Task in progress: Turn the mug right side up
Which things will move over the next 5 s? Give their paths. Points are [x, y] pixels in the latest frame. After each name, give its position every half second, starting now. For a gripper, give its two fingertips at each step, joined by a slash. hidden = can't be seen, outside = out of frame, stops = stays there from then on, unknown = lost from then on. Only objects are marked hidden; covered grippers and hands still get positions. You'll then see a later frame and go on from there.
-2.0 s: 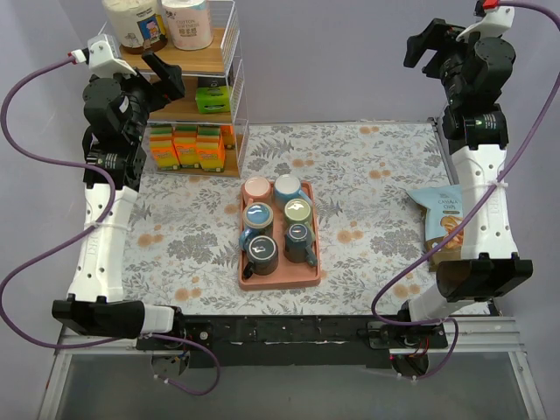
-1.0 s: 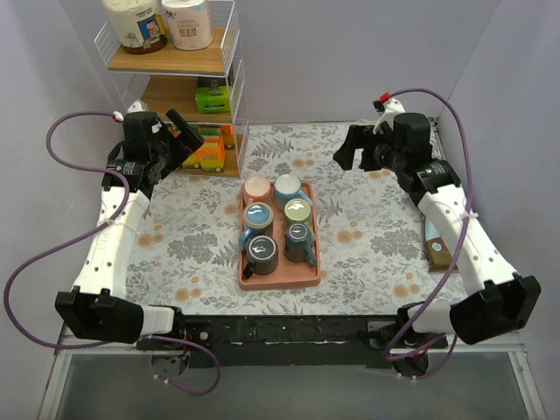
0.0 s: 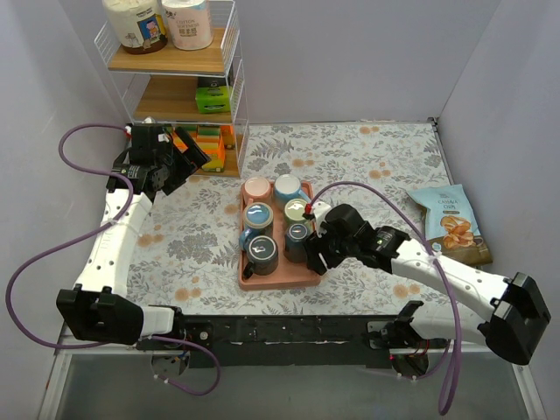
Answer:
dark grey-blue mug: [298, 243] [298, 243] [298, 242] [297, 241] [292, 239] [287, 209] [293, 169] [297, 138] [293, 128] [288, 129] [281, 131]
robot's left gripper: [185, 180]/[209, 158] [185, 178]/[209, 155] [184, 175]/[208, 153] [186, 176]/[210, 154] [194, 173]/[215, 152] [202, 162]/[222, 142] [218, 153]/[233, 136] [242, 163]/[250, 148] [276, 173]/[278, 161] [280, 159]/[281, 150] [279, 156]/[279, 150]
robot's right gripper: [307, 266]/[321, 254] [305, 259]/[317, 251] [305, 253]/[311, 248] [306, 252]/[308, 250] [302, 250]/[304, 248] [293, 223]/[295, 221] [300, 184]/[303, 183] [296, 148]/[298, 149] [294, 143]/[295, 144] [290, 141]/[290, 142] [283, 147]/[283, 149]

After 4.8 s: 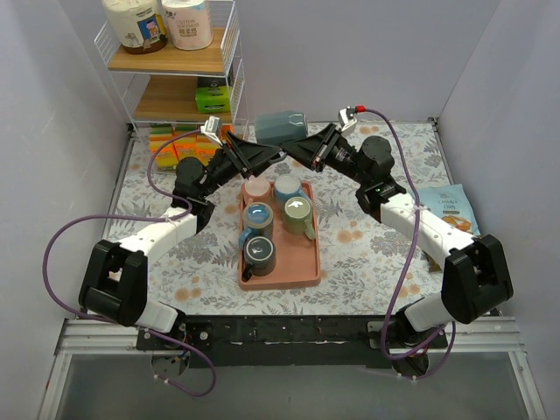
dark grey-blue mug: [281, 130] [281, 132] [281, 133] [278, 127] [252, 112] [224, 114] [199, 146] [181, 175] [170, 197] [159, 201] [150, 204]
robot's left gripper: [280, 154]/[280, 147] [279, 157]/[279, 154] [279, 157]/[279, 155] [277, 150]/[276, 149] [251, 132]/[251, 131] [220, 134]/[221, 132] [195, 157]/[198, 155] [176, 194]/[181, 192] [176, 207]/[180, 205] [167, 213]/[171, 211] [153, 216]/[157, 214]
robot's right gripper: [283, 145]/[283, 146] [282, 149]/[282, 150] [283, 151]/[283, 153] [280, 148]/[280, 153] [289, 144]/[288, 149] [305, 147]/[309, 153] [308, 149]/[313, 156] [308, 152]/[314, 160] [307, 154]/[312, 164] [307, 158]/[312, 167] [308, 161]/[311, 169]

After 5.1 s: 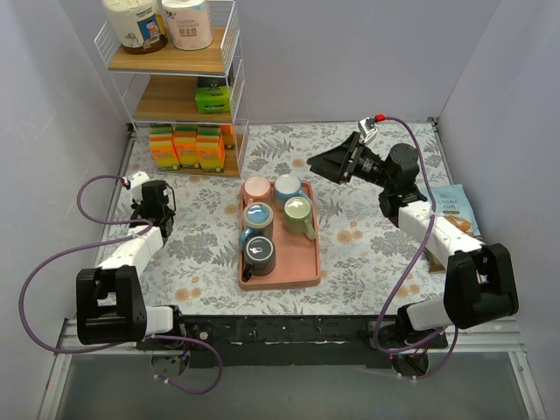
light green mug: [298, 216] [298, 216] [298, 216] [298, 216] [298, 216] [298, 216] [298, 216] [298, 215] [296, 210] [292, 171] [297, 121]
robot's left gripper: [153, 215]/[156, 213] [142, 218]/[164, 203] [130, 221]/[155, 200] [125, 183]/[151, 160] [145, 168]/[170, 146] [166, 163]/[188, 144] [170, 162]/[192, 143] [170, 161]/[192, 143] [173, 159]/[195, 141] [194, 148]/[212, 137] [252, 154]/[256, 155]
robot's right gripper: [308, 159]/[311, 167] [309, 159]/[310, 166] [306, 158]/[312, 163] [314, 174]/[333, 171] [304, 216]/[323, 207] [301, 228]/[313, 220] [304, 228]/[313, 224] [305, 227]/[306, 227] [307, 227]/[309, 226] [297, 190]/[299, 189] [303, 135]/[305, 134]

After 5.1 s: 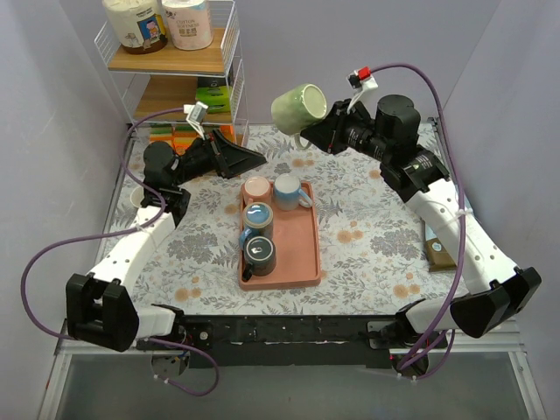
light green mug: [298, 111] [294, 104] [296, 102] [294, 105] [296, 102] [295, 99] [281, 95] [241, 89] [222, 109] [206, 151] [196, 177]
robot's left gripper: [262, 155]/[265, 157] [289, 142]/[288, 141] [299, 131]/[295, 135] [302, 134]/[300, 135] [301, 132]/[301, 132] [303, 132]/[302, 133] [296, 125]/[296, 125] [249, 119]/[250, 119] [225, 135]/[227, 134] [200, 164]/[203, 162] [193, 189]/[197, 186]
robot's right gripper: [303, 131]/[304, 131] [299, 124]/[300, 124] [300, 125]/[301, 125] [298, 127]/[300, 127] [300, 127]/[301, 126] [302, 127]/[304, 126] [298, 132]/[310, 128] [310, 126]/[325, 122] [313, 125]/[327, 121] [316, 123]/[330, 121] [318, 138]/[331, 139]

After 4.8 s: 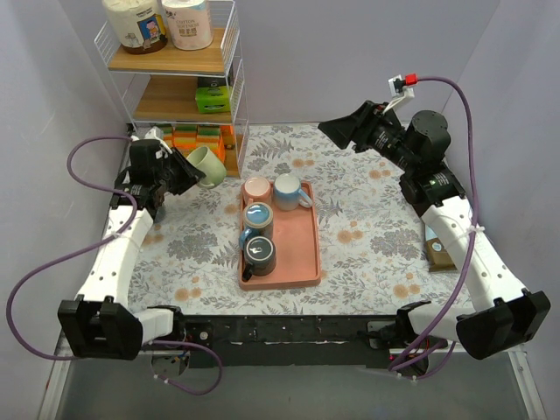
light green mug: [206, 167] [185, 188] [181, 195] [180, 200] stops
robot's left gripper: [200, 177]/[204, 174] [182, 199]/[186, 196] [180, 201]/[184, 199] [179, 210]/[183, 208] [178, 216]/[199, 207] [165, 203]/[192, 187] [167, 177]/[196, 162] [187, 165]/[215, 155] [192, 160]/[219, 151] [193, 160]/[220, 151] [198, 161]/[224, 152]
robot's right gripper: [319, 124]/[333, 123] [316, 142]/[329, 143] [314, 144]/[326, 145] [313, 145]/[325, 146] [312, 146]/[325, 146] [310, 153]/[324, 154] [303, 185]/[319, 177] [301, 198]/[311, 187] [295, 203]/[302, 195] [297, 200]/[298, 199] [303, 199]/[305, 197]

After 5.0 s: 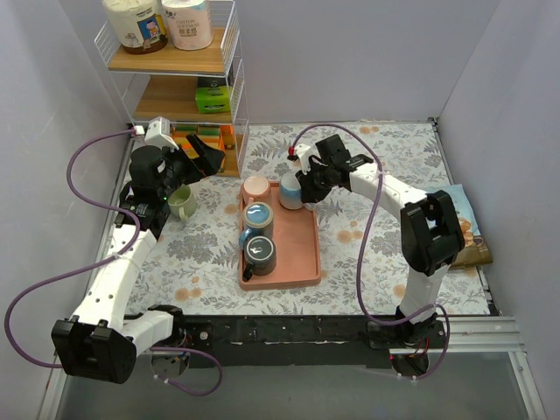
light blue and white mug: [293, 191] [294, 174] [292, 147] [291, 119] [290, 112] [291, 113] [294, 113] [298, 113] [288, 109] [261, 105] [230, 119]
robot's left gripper: [198, 161]/[223, 152] [208, 160]/[232, 153] [241, 156]/[255, 153] [268, 156]/[273, 153] [290, 149]/[289, 147] [295, 138]/[293, 137] [299, 139]/[298, 138] [301, 140]/[301, 139] [294, 136]/[294, 136] [265, 128]/[265, 128] [231, 142]/[232, 142]
robot's right gripper: [303, 200]/[305, 198] [304, 187]/[305, 186] [299, 158]/[301, 157] [296, 136]/[298, 135] [296, 128]/[297, 128] [295, 132]/[296, 131] [296, 133]/[298, 132] [301, 135]/[302, 134] [296, 136]/[304, 134] [299, 137]/[311, 133] [305, 136]/[318, 133]

